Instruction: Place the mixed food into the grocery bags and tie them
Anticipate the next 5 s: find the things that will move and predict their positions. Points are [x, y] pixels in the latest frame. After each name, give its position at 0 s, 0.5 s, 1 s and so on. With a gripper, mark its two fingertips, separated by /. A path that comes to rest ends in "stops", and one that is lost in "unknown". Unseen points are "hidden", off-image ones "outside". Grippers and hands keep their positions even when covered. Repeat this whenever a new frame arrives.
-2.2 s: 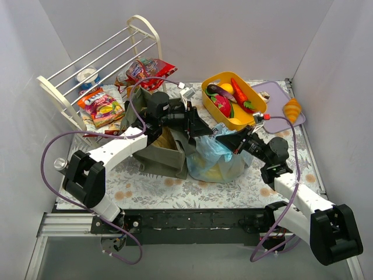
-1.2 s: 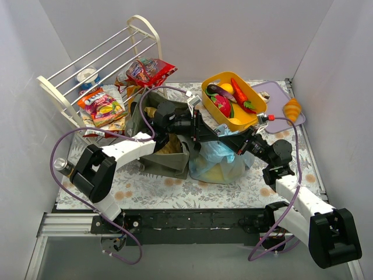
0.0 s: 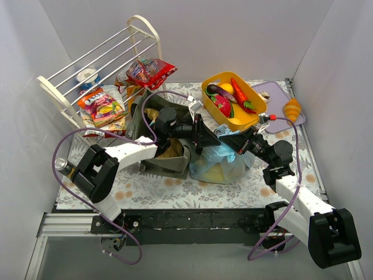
robot's left gripper: [219, 140]/[221, 143] [223, 140]/[224, 141] [223, 141]/[224, 141] [223, 140]/[224, 140] [223, 139]/[223, 140] [223, 139]/[223, 139] [222, 138]/[222, 138] [212, 132]/[212, 133] [207, 130]/[207, 131] [203, 133]/[204, 134] [208, 128]/[215, 134]
robot's right gripper: [220, 136]/[220, 136] [221, 134]/[221, 134] [221, 135]/[221, 135] [223, 136]/[228, 134] [230, 139]/[238, 135] [229, 154]/[234, 151] [229, 154]/[229, 154] [243, 146]/[243, 146] [251, 145]/[251, 145] [254, 150]/[254, 150] [255, 149]/[255, 149]

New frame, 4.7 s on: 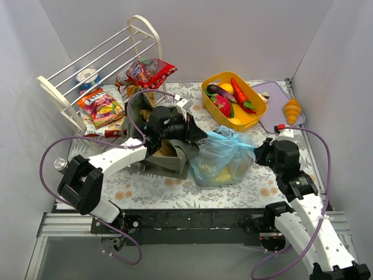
light blue plastic bag: [221, 157] [221, 157] [221, 157] [222, 157] [222, 157] [224, 157] [230, 157] [235, 156] [250, 155] [260, 158] [258, 158]
robot's left gripper: [206, 134]/[207, 135] [210, 130]/[217, 136] [214, 135]/[220, 140] [218, 137]/[221, 140] [219, 138]/[220, 139] [218, 136]/[218, 136] [207, 135]/[207, 135] [203, 135]/[204, 136] [208, 138]/[208, 139] [194, 131]/[195, 132] [208, 110]/[222, 123]
robot's right gripper: [256, 150]/[256, 150] [254, 149]/[254, 149] [254, 148]/[254, 148] [254, 148]/[254, 148] [255, 148]/[255, 148] [261, 142]/[261, 142] [270, 139]/[270, 139] [281, 137]/[281, 137] [289, 142]/[289, 142] [316, 157]/[316, 157] [280, 123]/[297, 133]

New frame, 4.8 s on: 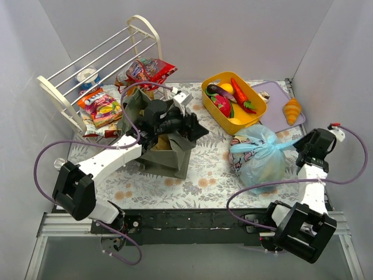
light blue plastic bag: [259, 158] [258, 159] [258, 160] [258, 160] [258, 160] [269, 149] [260, 115] [223, 85] [187, 92] [187, 117] [186, 126]
olive green tote bag: [159, 136] [160, 137] [160, 138] [161, 136] [163, 135] [171, 137] [181, 137] [185, 138] stops
robot's left gripper: [199, 122]/[209, 131] [186, 102]/[207, 111] [158, 120]/[182, 122] [155, 110]/[179, 113] [188, 136]/[191, 137] [211, 132]/[212, 132] [214, 117]/[231, 124] [146, 86]/[172, 87] [141, 123]/[164, 123] [154, 130]/[155, 130] [154, 129]/[155, 129]
robot's right gripper: [300, 141]/[306, 148] [270, 119]/[290, 126] [260, 134]/[280, 140] [260, 142]/[279, 149] [264, 149]/[267, 150] [274, 129]/[274, 129] [274, 95]/[274, 95] [221, 52]/[221, 52] [182, 72]/[182, 72] [190, 108]/[190, 108] [179, 128]/[179, 128]

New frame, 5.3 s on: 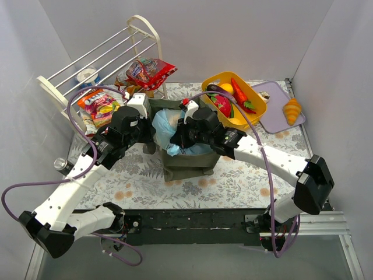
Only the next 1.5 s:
robot's left gripper: [153, 129]/[155, 129] [153, 127]/[154, 127] [141, 108]/[164, 110] [121, 80]/[142, 75]
robot's right gripper: [171, 141]/[171, 141] [177, 143]/[177, 143] [177, 135]/[194, 125] [225, 86]/[244, 84]

